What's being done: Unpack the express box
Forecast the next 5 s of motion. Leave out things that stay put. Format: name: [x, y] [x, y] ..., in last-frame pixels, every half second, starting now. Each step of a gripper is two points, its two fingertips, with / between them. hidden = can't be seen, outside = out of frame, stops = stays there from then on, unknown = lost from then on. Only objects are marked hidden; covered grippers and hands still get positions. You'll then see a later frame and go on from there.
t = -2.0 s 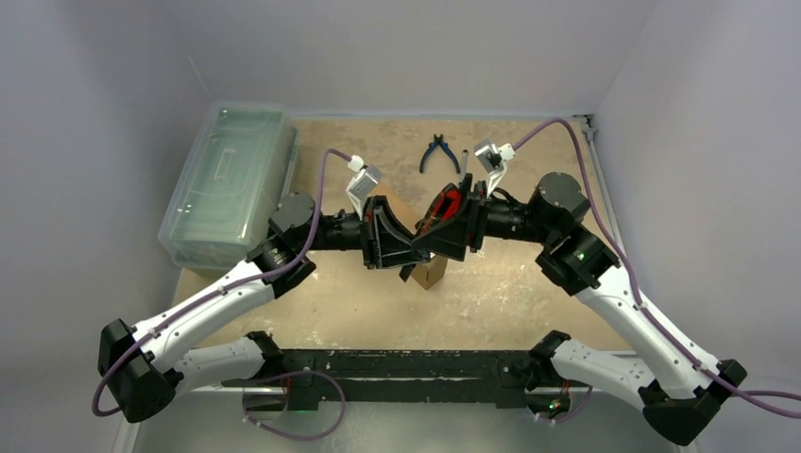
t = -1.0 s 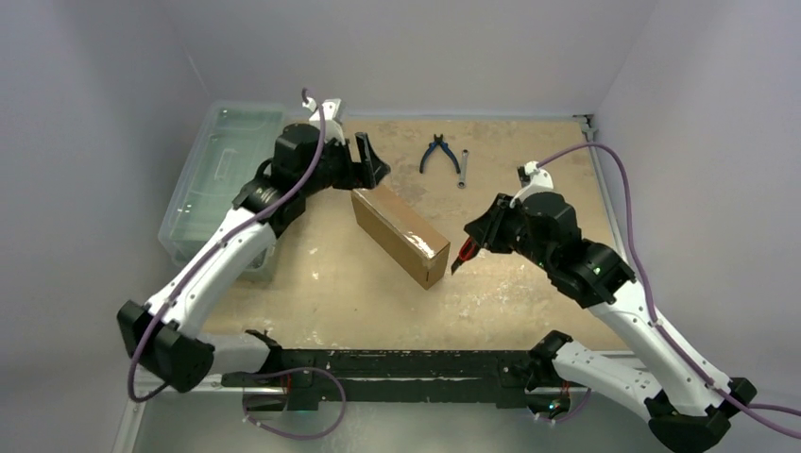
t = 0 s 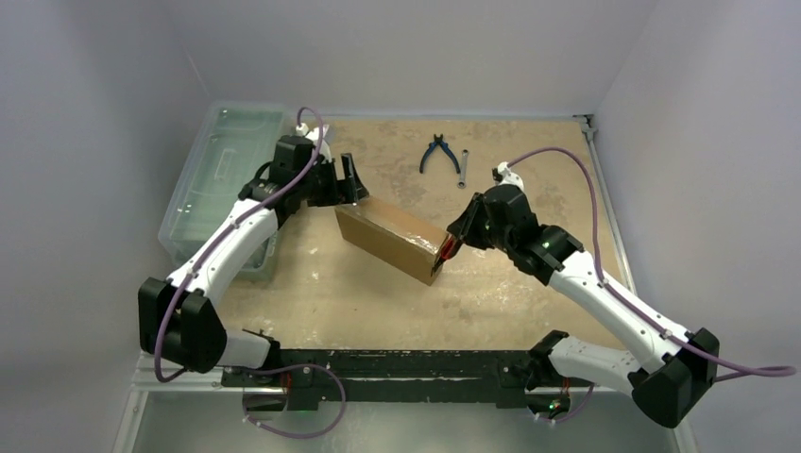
red utility knife: [449, 247] [474, 223] [469, 211] hidden hidden hidden hidden hidden hidden hidden hidden
robot's left gripper: [342, 196]/[368, 193] [317, 207]/[348, 204] [379, 219]/[395, 246] [421, 235]/[424, 255] [429, 249]/[430, 265] [428, 245]/[430, 259] [429, 244]/[432, 255] [431, 239]/[434, 248] stops
robot's right gripper: [452, 227]/[457, 229] [474, 206]/[480, 207] [477, 185]/[483, 187] [462, 194]/[469, 196] [464, 200]/[471, 203] [459, 198]/[466, 201] [458, 200]/[465, 203] [454, 207]/[461, 210] [453, 216]/[459, 219] stops

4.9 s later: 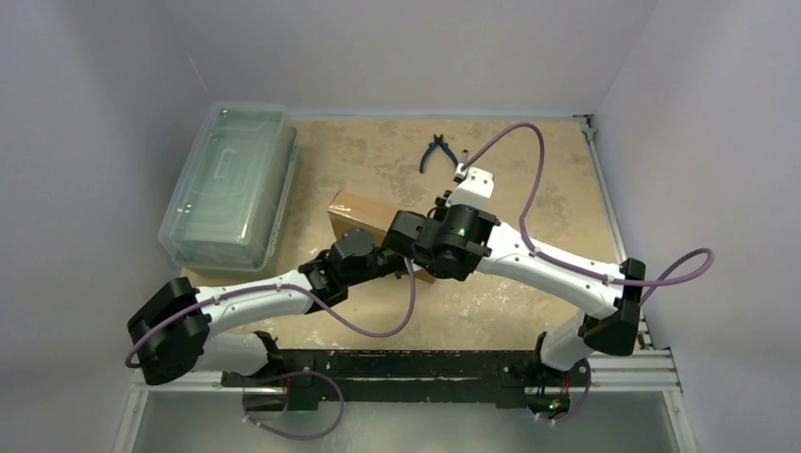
brown cardboard box: [384, 237] [386, 239] [386, 242] [386, 244] [387, 247] [387, 247] [407, 256] [424, 258] [433, 259] stops
red utility knife: hidden hidden hidden hidden [476, 230] [474, 234] [477, 230] hidden hidden hidden [382, 260]
robot's left gripper: [433, 241]/[436, 248] [436, 238]/[439, 245] [441, 246]/[443, 253] [437, 234]/[445, 260] [342, 176]/[377, 186] [321, 213]/[351, 208] [350, 237]/[375, 233] [373, 250]/[399, 247] [382, 233]/[399, 240] [397, 238]/[406, 247] [404, 235]/[411, 240]
robot's right gripper: [449, 218]/[456, 221] [452, 207]/[459, 209] [457, 182]/[464, 184] [508, 180]/[515, 182] [473, 213]/[480, 212] [471, 215]/[478, 214] [466, 216]/[473, 215] [489, 201]/[495, 200] [460, 187]/[467, 184] [385, 241]/[390, 236] [372, 242]/[377, 238]

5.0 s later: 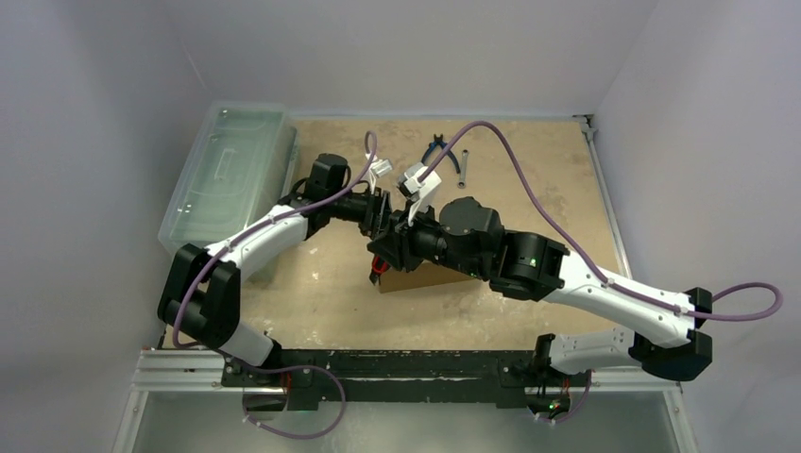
brown cardboard box: [434, 257] [435, 257] [436, 257] [436, 257] [436, 255] [436, 253] [436, 250] [435, 248] [433, 245] [445, 236] [453, 232]
robot's left gripper: [404, 235]/[410, 240] [406, 237]/[411, 240] [407, 238]/[411, 240] [407, 237]/[410, 239] [407, 237]/[410, 238] [407, 236]/[410, 238] [407, 236]/[410, 237] [407, 237]/[409, 238] [393, 223]/[400, 225] [328, 209]/[347, 215] [389, 255]/[403, 278]
robot's right gripper: [372, 243]/[377, 238] [372, 240]/[378, 236] [373, 226]/[380, 224] [375, 217]/[383, 215] [368, 219]/[376, 217] [367, 221]/[375, 220] [370, 232]/[378, 231] [377, 243]/[384, 241] [377, 251]/[384, 247] [392, 234]/[399, 231] [404, 222]/[410, 219]

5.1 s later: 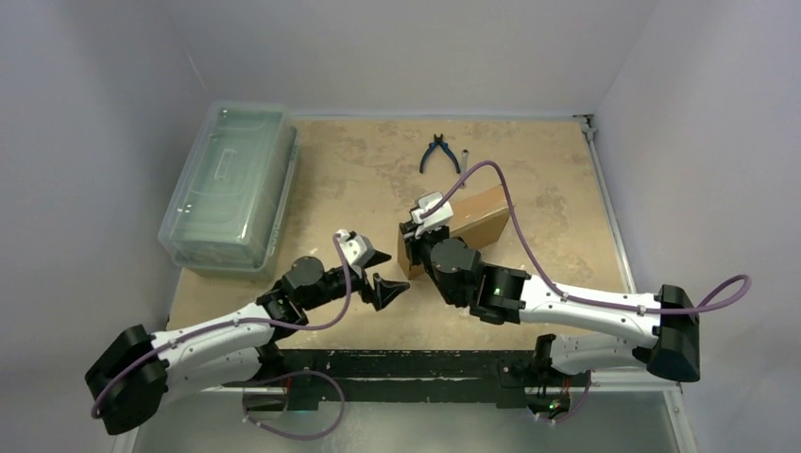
brown cardboard box: [454, 231] [457, 231] [457, 231] [457, 231] [458, 230] [459, 234] [454, 231] [448, 226] [441, 222] [442, 227] [431, 233]
red utility knife: hidden hidden hidden hidden hidden hidden hidden hidden hidden [522, 212] [538, 226]
robot's left gripper: [393, 258]/[408, 282] [390, 251]/[408, 278] [399, 239]/[418, 265] [405, 236]/[421, 255] [408, 237]/[422, 254] [409, 240]/[423, 257] [411, 242]/[424, 260] [402, 240]/[418, 256] [397, 239]/[414, 254] [401, 244]/[418, 251] [387, 256]/[402, 254]
robot's right gripper: [404, 222]/[411, 219] [407, 223]/[413, 220] [407, 223]/[413, 220] [408, 223]/[414, 220] [410, 225]/[416, 222] [411, 231]/[417, 228] [416, 236]/[422, 232] [417, 211]/[424, 208] [487, 158]/[495, 158] [526, 201]/[532, 201] [544, 214]/[548, 213]

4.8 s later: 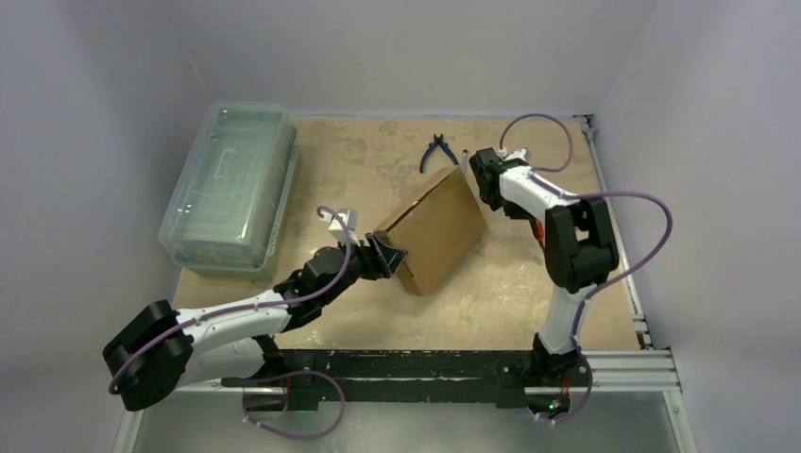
brown cardboard box: [432, 231] [430, 236] [429, 240] [425, 244] [418, 250] stops
red utility knife: [537, 228] [541, 222] [545, 216] stops
robot's left gripper: [389, 250]/[405, 251] [390, 264]/[403, 260] [390, 271]/[401, 265] [380, 284]/[397, 275] [364, 285]/[388, 276] [368, 198]/[398, 200] [366, 209]/[386, 213] [371, 224]/[382, 226] [375, 196]/[388, 202] [382, 219]/[389, 221] [382, 222]/[388, 223]
robot's right gripper: [538, 215]/[543, 214] [546, 211]/[552, 210] [528, 202]/[557, 199] [465, 207]/[499, 207] [446, 230]/[475, 229] [442, 242]/[466, 243] [439, 243]/[464, 245] stops

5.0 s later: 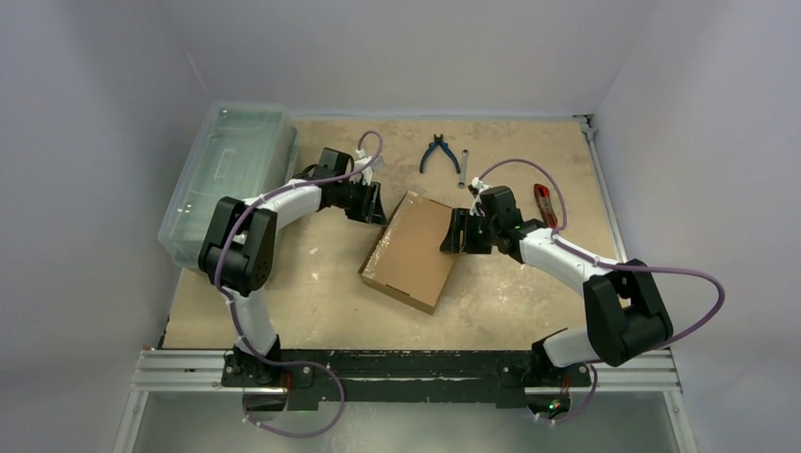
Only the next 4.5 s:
brown cardboard box: [414, 253] [413, 253] [408, 251] [403, 245] [392, 227] [381, 207] [391, 211] [404, 218] [409, 222] [409, 228]
robot's left gripper: [382, 222]/[388, 223] [380, 222]/[384, 223] [379, 222]/[380, 222] [378, 222]/[378, 222] [373, 188]/[373, 188] [367, 163]/[367, 163] [393, 181]/[393, 181] [405, 185]/[405, 185] stops
robot's right gripper: [442, 247]/[460, 248] [442, 246]/[460, 247] [443, 246]/[460, 247] [442, 246]/[461, 247] [440, 234]/[469, 234] [410, 221]/[432, 225] [394, 210]/[414, 220] [412, 227]/[426, 236] [423, 232]/[436, 240] [446, 252]/[470, 258]

